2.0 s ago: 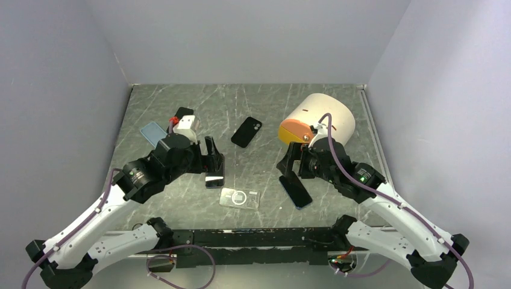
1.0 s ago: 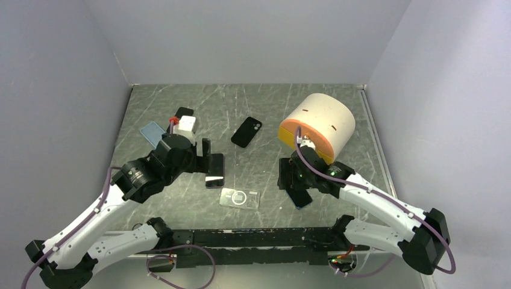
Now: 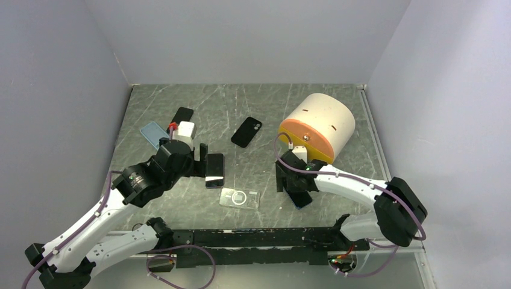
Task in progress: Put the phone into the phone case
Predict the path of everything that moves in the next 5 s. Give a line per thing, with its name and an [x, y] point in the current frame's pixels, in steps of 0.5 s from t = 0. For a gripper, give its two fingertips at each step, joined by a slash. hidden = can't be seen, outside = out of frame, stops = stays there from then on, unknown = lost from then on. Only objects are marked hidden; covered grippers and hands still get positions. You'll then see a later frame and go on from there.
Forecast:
black phone with blue edge: [295, 190] [295, 190] [295, 190] [295, 191] [295, 191] [295, 191] [293, 191] [284, 192] [282, 192] [280, 192] [285, 195]
robot's left gripper: [181, 157]/[206, 160] [180, 156]/[205, 160] [180, 156]/[205, 160] [179, 156]/[205, 160] [179, 156]/[204, 159] [179, 156]/[204, 159] [180, 156]/[205, 159] [182, 157]/[207, 160] [182, 167]/[204, 162] [190, 174]/[210, 169] [214, 171]/[228, 171]
robot's right gripper: [283, 187]/[306, 186] [282, 184]/[304, 183] [281, 185]/[304, 184] [276, 192]/[298, 189] [278, 191]/[302, 190] [284, 191]/[307, 191] [281, 189]/[303, 188] [272, 195]/[294, 193] [272, 198]/[294, 195] [272, 198]/[290, 195] [277, 200]/[294, 198]

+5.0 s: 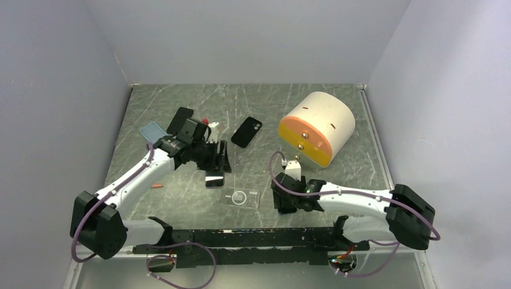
black phone with blue edge: [285, 195] [287, 196] [287, 196] [287, 196] [288, 196] [287, 197] [283, 197] [272, 194] [268, 195] stops
clear phone case with white ring: [240, 199] [240, 199] [240, 199] [240, 199] [246, 194] stops
robot's left gripper: [218, 170]/[231, 170] [234, 183]/[245, 191] [236, 181]/[245, 190] [237, 185]/[242, 191] [238, 189]/[238, 189] [241, 190]/[241, 190] [236, 195]/[244, 193] [230, 186]/[237, 183] [231, 191]/[238, 188] stops
robot's right gripper: [277, 200]/[295, 198] [278, 200]/[295, 198] [279, 201]/[296, 200] [279, 200]/[296, 199] [280, 200]/[297, 200] [279, 201]/[296, 200] [276, 201]/[293, 201] [267, 196]/[283, 196] [257, 190]/[271, 191] [256, 193]/[279, 194] [258, 196]/[278, 195]

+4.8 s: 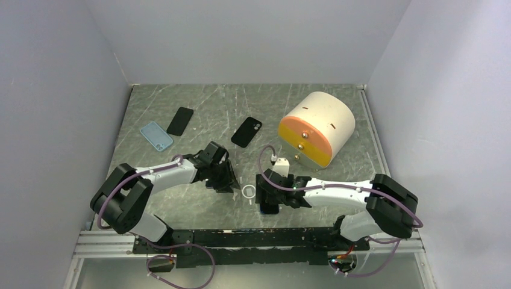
black phone with blue edge: [268, 195] [265, 195] [261, 194] [258, 193] [257, 192] [257, 192] [256, 192] stops
robot's left gripper: [233, 191]/[239, 188] [237, 191]/[241, 189] [241, 191]/[242, 190] [243, 193]/[245, 192] [239, 190]/[244, 188] stops
robot's right gripper: [258, 196]/[279, 195] [258, 195]/[275, 195] [257, 193]/[270, 193] [252, 191]/[269, 191] [260, 190]/[273, 189] [261, 189]/[272, 189] [260, 189]/[267, 189] [258, 188]/[264, 187] [256, 185]/[262, 183] stops

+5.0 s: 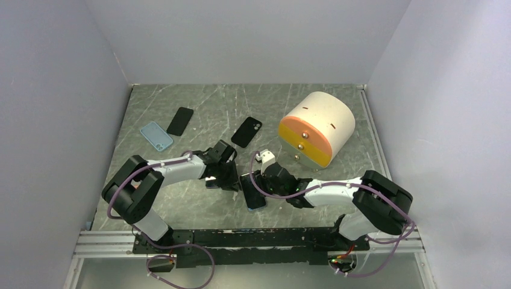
robot's right gripper: [255, 186]/[260, 183] [248, 186]/[265, 180] [248, 195]/[266, 190] [244, 193]/[262, 190] [242, 193]/[258, 193] [239, 187]/[254, 189] [243, 190]/[251, 192] [244, 191]/[247, 191] [244, 194]/[252, 195] [251, 196]/[254, 196] [251, 192]/[254, 192]

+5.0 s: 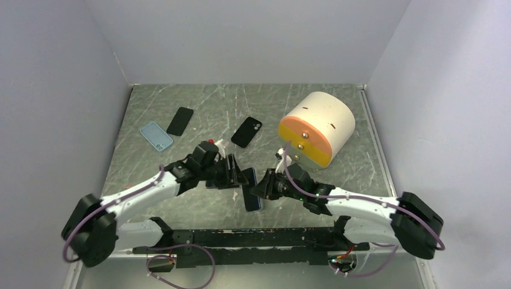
black phone with blue edge: [251, 189] [252, 180] [249, 179] [251, 176] [252, 176] [249, 173] [249, 175] [247, 173] [245, 169] [246, 173] [246, 182]
clear phone case with white ring: [252, 189] [252, 180] [249, 179] [251, 176] [252, 176] [249, 173] [249, 175] [247, 173] [245, 169] [246, 173] [246, 182]
robot's left gripper: [239, 185]/[248, 182] [233, 170]/[242, 167] [246, 167]/[249, 165] [248, 160]/[248, 160] [248, 160]/[248, 160] [248, 165]/[249, 162] [249, 166]/[249, 166] [246, 163]/[246, 163] [244, 160]/[244, 160] [247, 163]/[247, 163] [248, 175]/[248, 176]
robot's right gripper: [251, 190]/[254, 190] [254, 182]/[256, 181] [251, 181]/[252, 180] [251, 179]/[253, 177] [254, 180]/[254, 179] [251, 176]/[251, 176] [250, 178]/[253, 175] [248, 184]/[250, 182] [249, 185]/[249, 185] [249, 184]/[252, 182] [253, 169]/[258, 166]

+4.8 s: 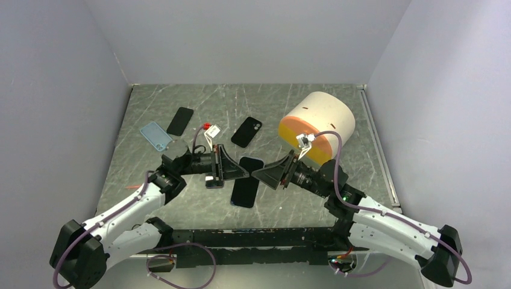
robot's left gripper: [249, 173]/[249, 173] [247, 175]/[248, 175] [247, 172]/[247, 173] [244, 168]/[245, 168] [245, 177]/[246, 177] [248, 180]/[250, 179] [241, 185]/[246, 182] [231, 175]/[246, 170] [204, 163]/[225, 158] [201, 172]/[222, 168] [202, 175]/[223, 172]
robot's right gripper: [252, 172]/[258, 167] [253, 167]/[254, 167] [254, 167]/[258, 165] [263, 166]/[274, 162] [269, 166]/[279, 162] [267, 167]/[278, 164] [265, 168]/[277, 166] stops

